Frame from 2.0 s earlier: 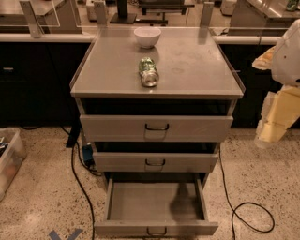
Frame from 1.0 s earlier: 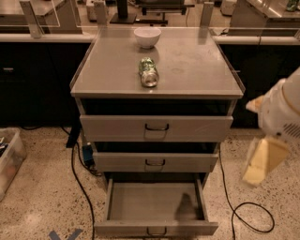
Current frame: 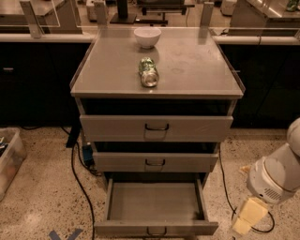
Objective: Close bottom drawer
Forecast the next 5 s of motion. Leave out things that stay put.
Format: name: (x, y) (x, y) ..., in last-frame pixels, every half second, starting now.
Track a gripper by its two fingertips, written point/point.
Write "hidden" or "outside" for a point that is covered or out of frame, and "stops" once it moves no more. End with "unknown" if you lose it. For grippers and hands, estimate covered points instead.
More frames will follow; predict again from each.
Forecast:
robot gripper: (235, 233)/(240, 169) (229, 222)/(234, 181) (228, 207)/(228, 198) (215, 221)/(214, 215) (210, 226)/(210, 221) (206, 229)/(206, 225) (204, 234)/(204, 229) (199, 238)/(199, 235) (195, 238)/(195, 235) (187, 238)/(187, 234) (182, 238)/(182, 234)

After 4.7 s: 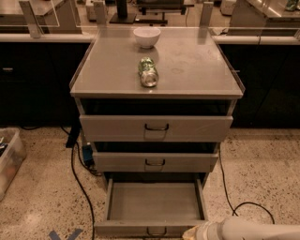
grey drawer with black handle: (156, 207) (156, 207) (156, 207) (156, 207) (156, 207) (156, 203) (156, 202) (155, 199) (155, 196) (155, 193) (155, 191)
robot gripper: (183, 238)/(184, 233) (181, 238)/(182, 234) (178, 238)/(178, 234) (173, 238)/(174, 235) (169, 238)/(169, 236) (168, 232)/(169, 228) (168, 228)/(168, 224) (167, 223)/(167, 220) (166, 219)/(165, 216) (167, 215)/(167, 212) (167, 209)/(167, 206)

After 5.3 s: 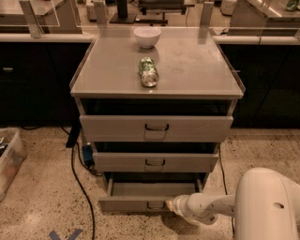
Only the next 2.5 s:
grey drawer with black handle: (155, 190) (155, 189) (155, 185) (155, 181) stops
robot gripper: (167, 204)/(166, 201) (164, 206)/(164, 203) (165, 203)/(165, 200) (167, 199)/(166, 196) (168, 196)/(168, 193) (170, 193)/(170, 190)

